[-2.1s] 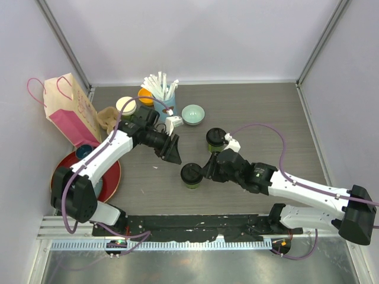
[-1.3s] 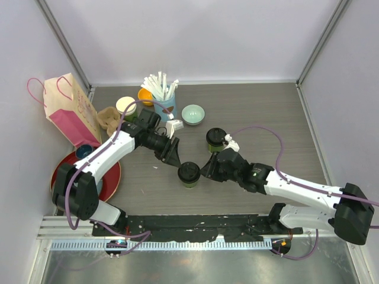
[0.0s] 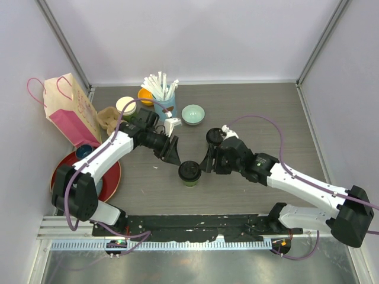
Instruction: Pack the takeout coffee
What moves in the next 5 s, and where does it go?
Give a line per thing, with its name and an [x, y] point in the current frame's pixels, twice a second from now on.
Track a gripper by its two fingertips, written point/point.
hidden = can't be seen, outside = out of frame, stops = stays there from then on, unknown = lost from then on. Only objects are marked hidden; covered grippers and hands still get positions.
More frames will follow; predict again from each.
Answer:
green coffee cup with black lid: [189, 173] [189, 173] [187, 172] [186, 168] [186, 166] [185, 163] [183, 160] [181, 166] [176, 186] [164, 201] [148, 210]
robot's left gripper: [176, 159]/[180, 163] [177, 160]/[181, 163] [177, 161]/[181, 164] [178, 161]/[181, 163] [179, 158]/[181, 159] [179, 155]/[181, 157] [175, 152]/[178, 154] [169, 146]/[174, 148] [167, 155]/[172, 159] [165, 172]/[166, 179] [155, 158]/[159, 163]
robot's right gripper: [200, 167]/[211, 168] [199, 175]/[206, 177] [197, 169]/[202, 170] [196, 167]/[200, 168] [196, 167]/[197, 167] [195, 168]/[196, 168] [195, 159]/[196, 159] [198, 162]/[199, 162] [194, 165]/[201, 163] [188, 216]/[189, 197] [167, 217]/[166, 196]

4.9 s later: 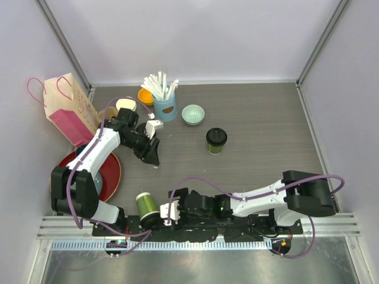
green coffee cup with black lid: [148, 211] [152, 207] [152, 202] [157, 183] [166, 173] [170, 162] [184, 145] [177, 150] [176, 158] stops
robot's left gripper: [155, 159]/[159, 164] [155, 158]/[159, 162] [155, 158]/[159, 163] [154, 155]/[159, 160] [153, 149]/[158, 154] [154, 146]/[159, 151] [154, 144]/[160, 148] [155, 144]/[160, 148] [155, 143]/[161, 148] [155, 143]/[161, 148] [159, 148]/[163, 153]
robot's right gripper: [170, 215]/[169, 195] [155, 223]/[152, 202] [159, 215]/[157, 196] [166, 190]/[169, 179] [171, 180]/[176, 173] [175, 165]/[182, 161] [188, 144]/[195, 144] [179, 146]/[187, 148] [178, 154]/[186, 157] [174, 151]/[186, 156] [174, 145]/[190, 150]

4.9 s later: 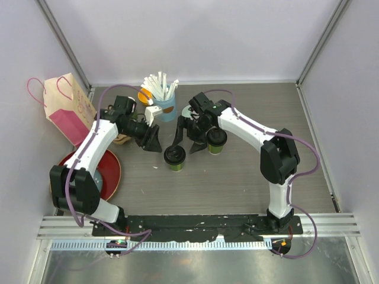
green coffee cup with black lid: [175, 158] [175, 158] [175, 158] [175, 158] [175, 154] [178, 139] [180, 133] stops
green coffee cup with black lid: [216, 141] [216, 141] [216, 141] [216, 141] [216, 141] [216, 141] [217, 140] [216, 140] [216, 140] [217, 138] [222, 129]
robot's left gripper: [158, 146]/[162, 150] [168, 182]/[167, 191] [173, 188]/[173, 188] [173, 182]/[173, 182] [172, 171]/[172, 172] [174, 153]/[174, 153] [176, 150]/[176, 150] [170, 164]/[170, 166] [151, 144]/[156, 152] [142, 140]/[148, 146] [140, 139]/[147, 146]
robot's right gripper: [173, 147]/[189, 153] [194, 122]/[212, 123] [220, 114]/[241, 115] [222, 114]/[243, 115] [222, 114]/[243, 114] [220, 115]/[242, 115] [222, 116]/[245, 115] [222, 128]/[230, 127] [211, 162]/[211, 162] [219, 157]/[219, 157] [224, 145]/[224, 145]

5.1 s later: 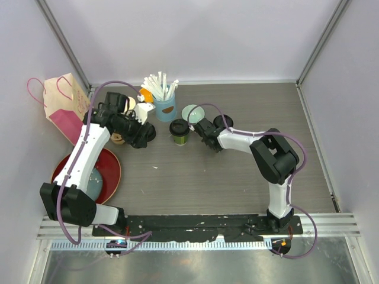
paper bag with pink handles: [72, 111] [72, 111] [72, 111] [72, 111] [73, 111] [74, 110] [74, 110] [73, 111] [67, 92] [142, 59] [205, 136]
robot's left gripper: [139, 139]/[147, 145] [139, 139]/[146, 145] [113, 118]/[126, 125] [49, 95]/[71, 98] [63, 107]/[79, 107] [66, 101]/[80, 101] [58, 95]/[77, 96] [75, 109]/[78, 109] [73, 99]/[73, 99] [120, 69]/[120, 69] [190, 137]/[190, 138]
robot's right gripper: [224, 144]/[224, 144] [225, 140]/[225, 140] [209, 144]/[215, 136] [213, 145]/[220, 137] [216, 146]/[224, 138] [216, 147]/[223, 139] [214, 150]/[221, 142] [214, 152]/[220, 143] [214, 152]/[221, 144] [214, 135]/[224, 129] [264, 106]/[282, 107]

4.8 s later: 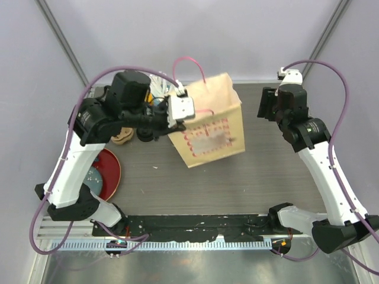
paper bag with pink handles: [206, 121] [204, 172] [204, 172] [205, 165] stops
robot's left gripper: [185, 128]/[185, 128] [189, 170]/[189, 170] [186, 177]/[186, 177] [188, 170]/[188, 171] [189, 149]/[190, 169] [132, 96]/[145, 107] [121, 124]/[130, 129] [122, 129]/[128, 137] [120, 135]/[125, 142] [122, 136]/[122, 137] [119, 134]/[120, 135]
robot's right gripper: [261, 106]/[278, 107] [265, 108]/[283, 109] [261, 109]/[278, 109] [258, 110]/[275, 110] [256, 111]/[273, 111] [252, 114]/[268, 113] [248, 116]/[264, 114] [245, 117]/[260, 115] stops

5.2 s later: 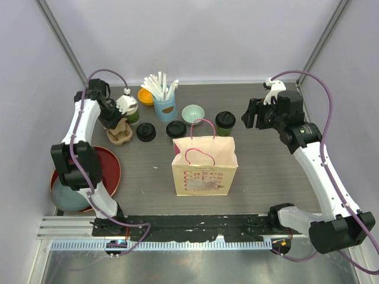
brown pulp cup carrier: [115, 124] [113, 122] [110, 123] [102, 117] [104, 117] [105, 111] [101, 84] [126, 82] [149, 102] [145, 110] [144, 113]
brown pulp cup carrier: [115, 126] [113, 124] [111, 124] [103, 119] [106, 120] [111, 124] stops
robot's left gripper: [114, 127]/[115, 128] [111, 126]/[112, 126] [114, 120]/[115, 120] [109, 121]/[110, 121] [107, 123]/[108, 123] [101, 113]/[102, 114] [102, 100]/[102, 101] [108, 105]/[108, 106] [127, 128]/[126, 129] [126, 131]/[126, 132] [125, 134]/[125, 134]
robot's right gripper: [243, 118]/[258, 116] [242, 118]/[257, 116] [242, 118]/[257, 116] [242, 119]/[257, 117] [243, 117]/[257, 116] [211, 97]/[222, 91] [209, 100]/[221, 92] [195, 96]/[207, 85] [179, 75]/[192, 63] [167, 92]/[180, 78] [160, 94]/[169, 83]

